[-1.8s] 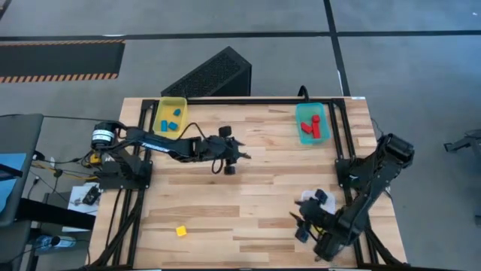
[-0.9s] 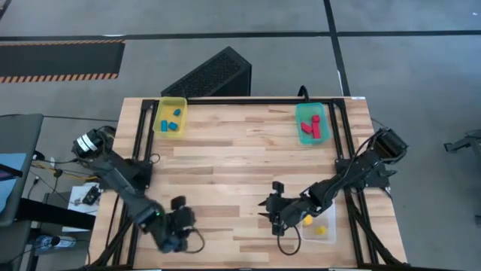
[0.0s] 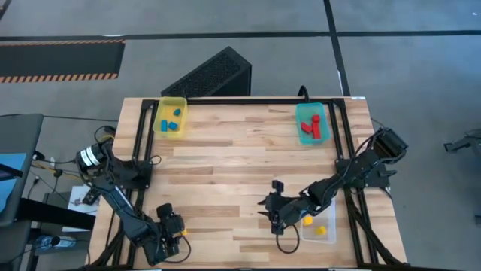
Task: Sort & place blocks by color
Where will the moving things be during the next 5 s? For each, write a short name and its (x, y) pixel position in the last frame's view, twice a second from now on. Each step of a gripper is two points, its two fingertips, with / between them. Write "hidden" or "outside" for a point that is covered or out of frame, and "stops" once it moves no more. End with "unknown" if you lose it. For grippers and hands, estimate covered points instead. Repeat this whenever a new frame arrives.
yellow cube block: (181, 231) (206, 218) (218, 211) (225, 206) (227, 205) (228, 205) (260, 201) (301, 216) (312, 221) (316, 221) (319, 221)
robot's left gripper: (181, 223)/(183, 235) (206, 215)/(207, 220) (222, 207)/(222, 213) (230, 200)/(231, 207) (230, 201)/(231, 207) (230, 201)/(231, 208) (227, 191)/(230, 205) (228, 186)/(232, 199) (230, 184)/(234, 197) (232, 176)/(237, 189) (242, 166)/(244, 173)
robot's right gripper: (257, 212)/(257, 204) (240, 212)/(242, 203) (229, 212)/(232, 203) (224, 210)/(227, 200) (224, 206)/(227, 200) (225, 209)/(227, 204) (249, 206)/(251, 201) (309, 218)/(312, 212) (316, 225)/(320, 216) (310, 212)/(315, 200) (272, 198)/(274, 188)

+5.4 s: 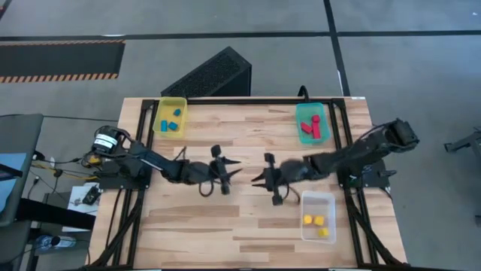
robot's left gripper: (242, 163)/(243, 169) (212, 143)/(214, 146) (191, 136)/(192, 136) (185, 136)/(185, 136) (187, 143)/(187, 144) (186, 144)/(186, 145) (188, 147)/(188, 147) stops
robot's right gripper: (252, 186)/(252, 181) (269, 158)/(269, 158) (291, 145)/(291, 144) (304, 149)/(304, 148) (304, 151)/(304, 151) (303, 153)/(303, 152) (301, 149)/(301, 148) stops

